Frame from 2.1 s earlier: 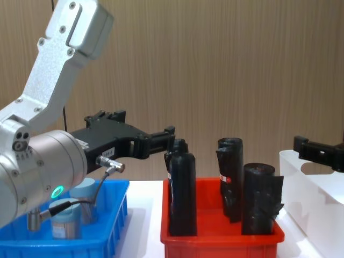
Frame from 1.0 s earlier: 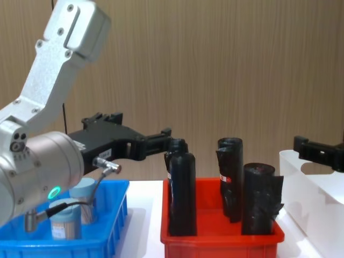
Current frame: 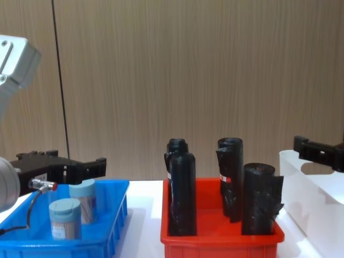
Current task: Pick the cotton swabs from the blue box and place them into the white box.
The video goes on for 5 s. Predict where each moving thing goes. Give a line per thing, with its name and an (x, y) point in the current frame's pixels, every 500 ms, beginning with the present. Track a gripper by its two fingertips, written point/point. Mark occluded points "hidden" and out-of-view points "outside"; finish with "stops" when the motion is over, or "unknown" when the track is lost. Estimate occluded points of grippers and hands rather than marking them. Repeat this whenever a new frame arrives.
clear jar of sticks with blue lid: (66, 219) (66, 219) (66, 219) (66, 219) (66, 219) (66, 219) (66, 218) (67, 217) (74, 207) (90, 184) (106, 160)
left gripper: (55, 155)/(103, 166) (59, 161)/(105, 171) (51, 168)/(98, 177) (45, 175)/(91, 185) (42, 187)/(87, 196) (40, 197)/(84, 205) (46, 200)/(85, 207) (52, 203)/(86, 209) (62, 194)/(94, 200) (76, 167)/(110, 174) (91, 140)/(126, 149)

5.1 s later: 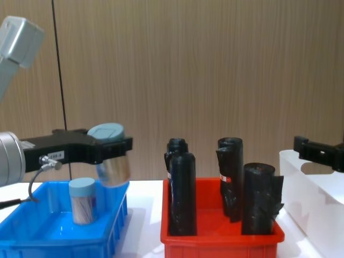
clear jar of sticks with blue lid: (109, 155) (141, 148) (174, 144) (199, 155) (205, 161) (202, 159) (199, 157) stops
left gripper: (94, 134)/(129, 144) (123, 127)/(159, 136) (156, 121)/(190, 129) (184, 128)/(216, 138) (192, 133)/(223, 145) (189, 130)/(220, 143) (186, 128)/(218, 141) stops
right gripper: (297, 144)/(343, 135) (297, 144)/(343, 135) (297, 144)/(343, 135) (297, 144)/(343, 135) (296, 145)/(342, 136) (294, 147)/(341, 137) (292, 150)/(339, 138) (285, 158)/(327, 142) (278, 167)/(311, 147) (270, 175)/(296, 151) (257, 177)/(280, 150)

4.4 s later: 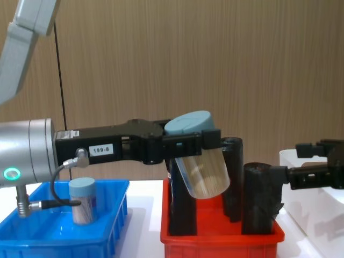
clear jar of sticks with blue lid: (197, 155) (197, 155) (197, 155) (197, 155) (197, 155) (197, 155) (197, 155) (197, 155) (195, 155) (197, 155) (220, 151)
right gripper: (272, 175)/(299, 151) (260, 176)/(283, 150) (247, 177)/(267, 149) (232, 180)/(249, 151) (216, 185)/(234, 154) (203, 189)/(221, 157) (193, 189)/(211, 158) (187, 188)/(205, 161) (185, 187)/(202, 163) (188, 186)/(205, 163) (209, 180)/(227, 159)

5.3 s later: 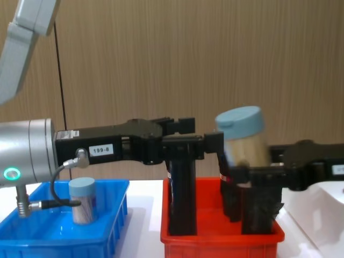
clear jar of sticks with blue lid: (244, 146) (291, 132) (319, 123) (334, 152) hidden hidden hidden hidden hidden hidden hidden
left gripper: (190, 125)/(219, 142) (190, 125)/(219, 142) (190, 125)/(219, 142) (190, 125)/(219, 142) (190, 126)/(219, 143) (187, 128)/(219, 145) (179, 132)/(216, 149) (167, 131)/(208, 149) (152, 128)/(196, 145) (134, 120)/(182, 139) (125, 117)/(174, 135)
right gripper: (233, 175)/(252, 155) (278, 157)/(301, 141) (305, 144)/(332, 133) (321, 151)/(340, 142) (326, 154)/(343, 146) (320, 155)/(343, 147) (308, 159)/(343, 149) (299, 157)/(340, 146) (296, 150)/(343, 140) (296, 144)/(343, 136) (297, 144)/(343, 135)

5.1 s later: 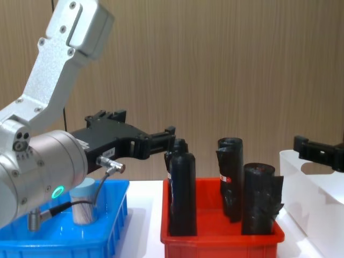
black garbage bag roll: (260, 199) (260, 199) (260, 199) (260, 199) (260, 199) (258, 198) (257, 198) (257, 181) (285, 124) (325, 102) (341, 129)
right gripper: (297, 144)/(343, 135) (293, 148)/(341, 139) (277, 160)/(322, 149) (261, 172)/(302, 160) (245, 184)/(282, 170) (243, 186)/(275, 174) (241, 187)/(268, 177) (242, 157)/(269, 148) (272, 95)/(300, 87) (313, 74)/(336, 68) (332, 102)/(343, 99)

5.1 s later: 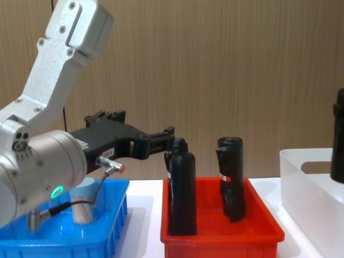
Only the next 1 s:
black garbage bag roll: (343, 136) (343, 171) hidden
right gripper: (335, 110)/(343, 107) (338, 132)/(343, 129) (338, 131)/(343, 129)

